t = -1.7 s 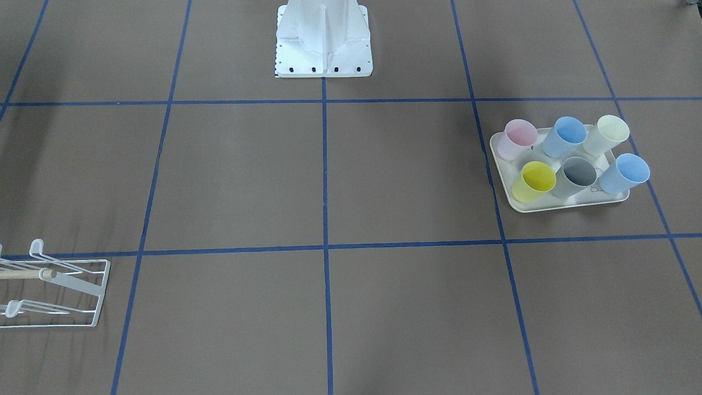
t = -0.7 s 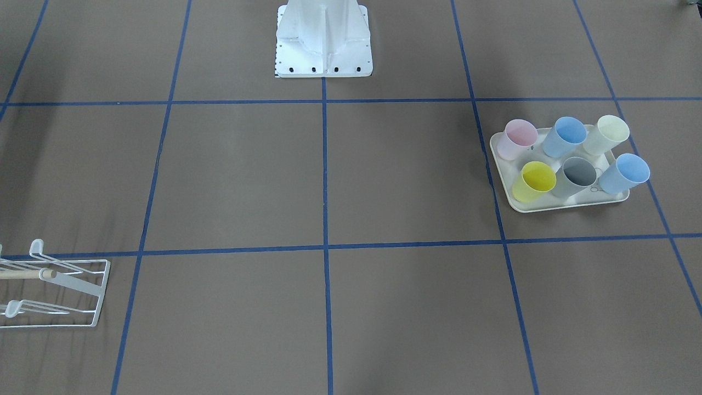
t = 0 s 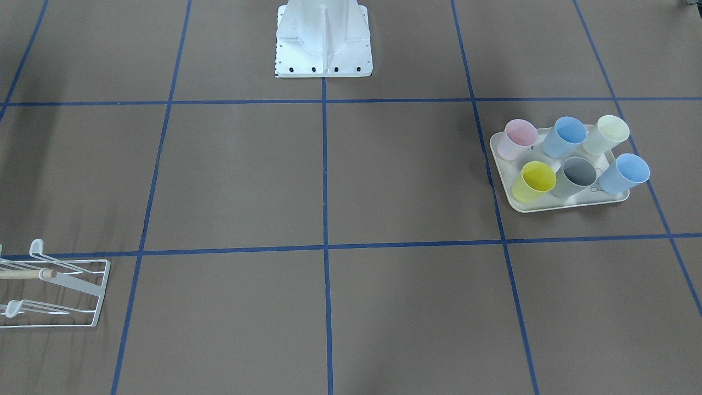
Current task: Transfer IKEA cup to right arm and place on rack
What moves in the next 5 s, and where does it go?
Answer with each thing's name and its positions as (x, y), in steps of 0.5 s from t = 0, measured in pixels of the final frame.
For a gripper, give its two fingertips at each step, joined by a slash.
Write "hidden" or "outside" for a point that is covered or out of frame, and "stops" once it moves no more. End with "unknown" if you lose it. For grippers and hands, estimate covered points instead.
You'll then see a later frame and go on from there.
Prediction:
robot's left gripper: outside outside outside outside outside/(685, 136) outside/(673, 152) (690, 187)/(647, 168) (678, 190)/(637, 172) (661, 190)/(631, 175) (645, 186)/(636, 181) (640, 184)/(639, 183)
robot's right gripper: outside outside outside outside (50, 132)/(7, 155) (93, 140)/(50, 159) (101, 144)/(59, 162) stops

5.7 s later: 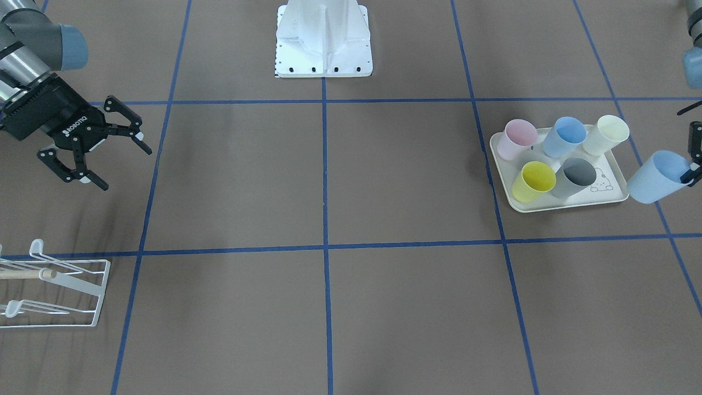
light blue cup: (658, 177) (565, 140) (472, 103) (388, 76) (343, 87) (332, 92) (330, 95) (328, 99) stops
robot's left gripper: (685, 184)/(684, 184) (616, 131)/(615, 130) (504, 87)/(504, 86) (401, 88)/(400, 87) (359, 99)/(358, 98) (349, 104)/(348, 103) (349, 107)/(348, 107) (348, 111)/(348, 110) (347, 110)/(346, 110) (347, 110)/(346, 110) (348, 111)/(343, 104)
robot's right gripper: (149, 154)/(109, 187) (204, 155)/(167, 187) (280, 125)/(252, 159) (319, 101)/(296, 134) (325, 98)/(304, 130) (331, 93)/(311, 126) (332, 93)/(312, 126) (332, 92)/(313, 125) (333, 91)/(313, 124) (332, 95)/(316, 123) (332, 98)/(318, 122)

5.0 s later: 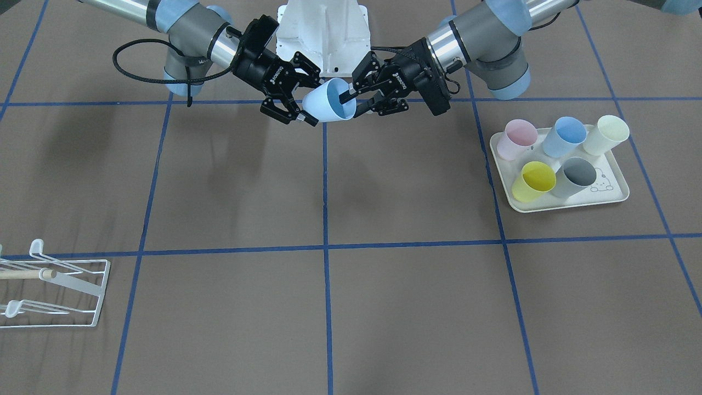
light blue cup: (328, 101) (318, 119) (306, 139) (212, 183) (84, 217) hidden hidden hidden hidden hidden hidden
robot's left gripper: (349, 112)/(342, 103) (389, 132)/(363, 102) (475, 166)/(445, 139) (580, 181)/(543, 154) (608, 182)/(568, 157) stops
robot's right gripper: (332, 98)/(318, 122) (331, 101)/(317, 125) (304, 135)/(286, 156) (224, 172)/(197, 189) (89, 202)/(59, 224) outside outside outside outside outside outside

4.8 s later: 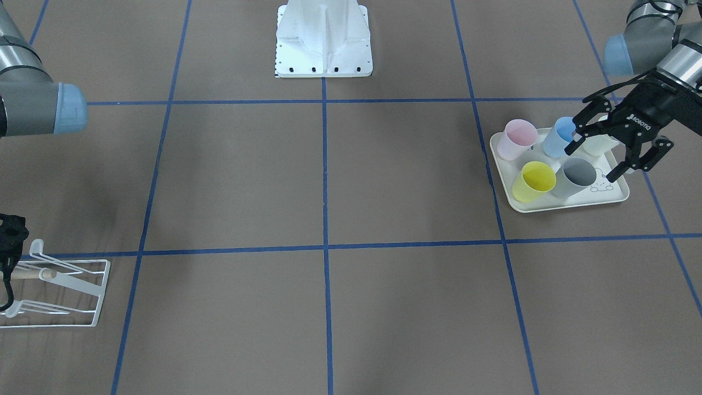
robot's left gripper: (607, 179)/(568, 154) (607, 179)/(568, 154) (607, 179)/(568, 154) (607, 180)/(568, 155) (607, 181)/(568, 156) (625, 187)/(582, 165) (640, 194)/(595, 177) (620, 193)/(579, 178) (615, 186)/(577, 172) (591, 184)/(582, 181) (596, 186)/(595, 186)
robot's right gripper: outside outside outside outside outside outside (74, 212)/(22, 247) (125, 182)/(75, 215) (133, 179)/(85, 212) (134, 178)/(87, 211) (138, 178)/(91, 211)

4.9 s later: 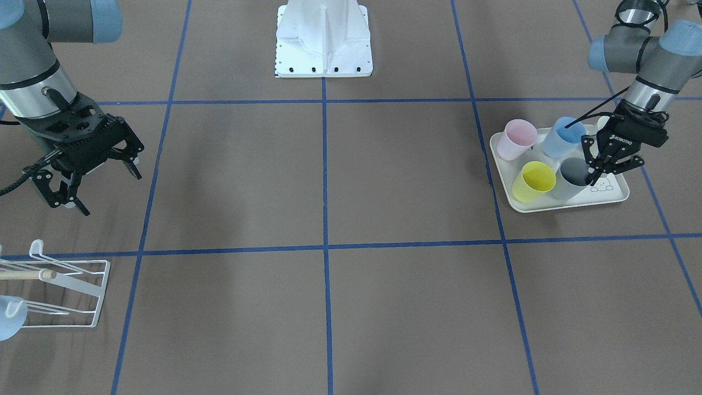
grey cup: (570, 179) (605, 189) (535, 151) (450, 111) (363, 87) (335, 96) (323, 111) stops
robot's left gripper: (588, 184)/(587, 184) (641, 195)/(640, 194) (606, 163)/(605, 163) (466, 121)/(465, 120) (375, 97)/(374, 96) (346, 109)/(345, 108) (343, 123)/(342, 123) (341, 124)/(340, 123) (341, 120)/(340, 119) (342, 127)/(341, 127) (339, 126)/(338, 126)
robot's right gripper: (136, 178)/(89, 211) (159, 173)/(117, 206) (213, 169)/(178, 202) (266, 162)/(237, 193) (299, 145)/(277, 176) (317, 121)/(296, 152) (322, 108)/(302, 139) (323, 104)/(303, 136) stops

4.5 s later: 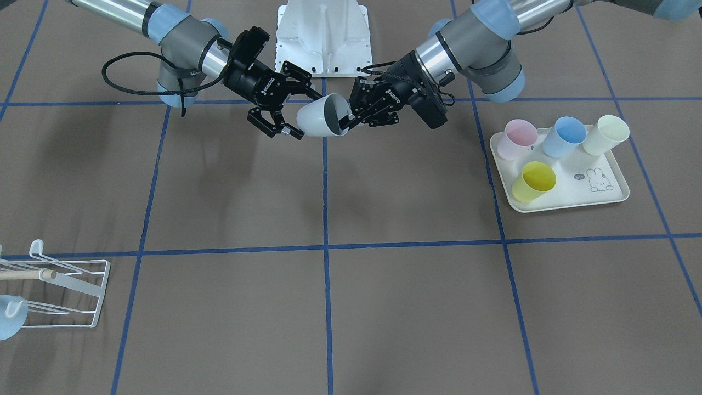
grey cup: (324, 115) (322, 113) (320, 112) (318, 113) (304, 126) (273, 157) (234, 187) (142, 213) (50, 238) (10, 264) (4, 290)
robot's left gripper: (342, 127)/(341, 127) (339, 126)/(338, 126) (337, 125)/(336, 124) (340, 126)/(336, 123) (374, 136)/(351, 116) (462, 163)/(434, 139) (558, 172)/(525, 146) (632, 167)/(594, 142) (641, 163)/(602, 139) stops
robot's right gripper: (323, 103)/(303, 135) (325, 103)/(306, 133) (326, 103)/(308, 132) (324, 102)/(310, 126) (316, 118)/(301, 141) (296, 153)/(277, 173) (242, 176)/(215, 193) (152, 203)/(119, 219) (27, 215)/outside outside outside

